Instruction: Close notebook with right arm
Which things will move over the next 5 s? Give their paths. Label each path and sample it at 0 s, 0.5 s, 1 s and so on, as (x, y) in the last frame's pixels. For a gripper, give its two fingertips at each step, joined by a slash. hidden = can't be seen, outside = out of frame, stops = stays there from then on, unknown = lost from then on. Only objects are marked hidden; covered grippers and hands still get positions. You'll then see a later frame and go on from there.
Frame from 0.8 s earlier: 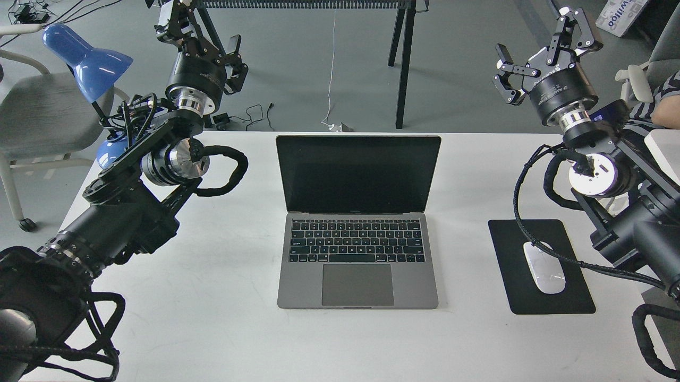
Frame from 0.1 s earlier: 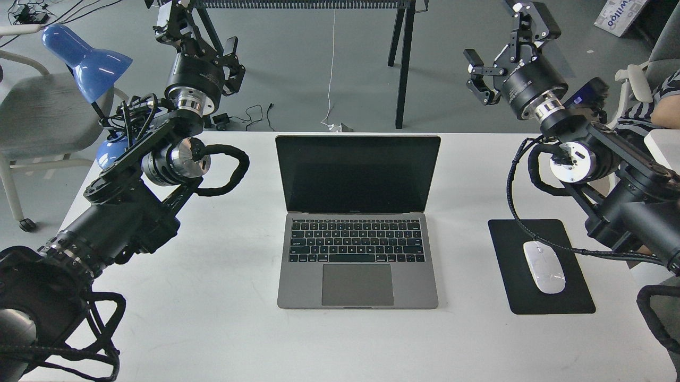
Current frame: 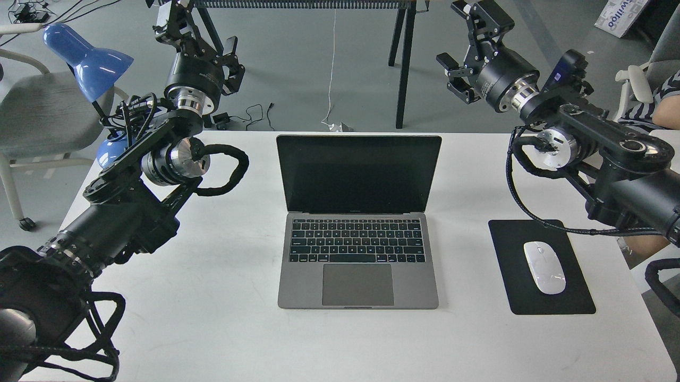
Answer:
grey laptop: (358, 222) (358, 222) (358, 222) (358, 223) (358, 231) (358, 242) (358, 254) (358, 260) stops
robot's right gripper: (450, 4)/(438, 53) (390, 46)/(411, 76) (378, 82)/(405, 105) (367, 97)/(393, 121) (329, 128)/(357, 150) (317, 151)/(346, 172) (314, 192)/(345, 206) (325, 239)/(356, 249) (332, 253)/(363, 261) (337, 266)/(369, 273) (315, 197)/(344, 212)

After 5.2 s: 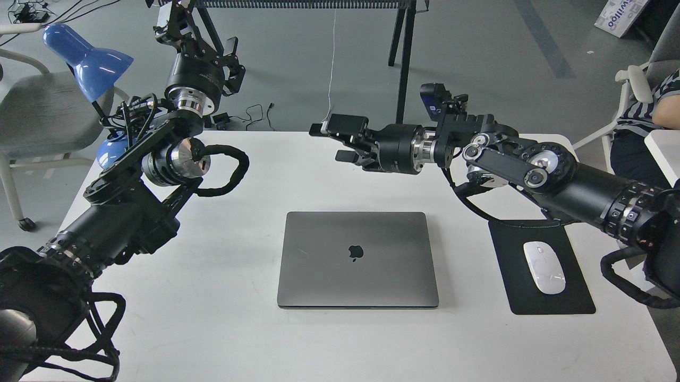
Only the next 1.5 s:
robot's right gripper: (318, 98)/(338, 129) outside/(439, 4) (524, 1)/(475, 39) (523, 7)/(475, 45)

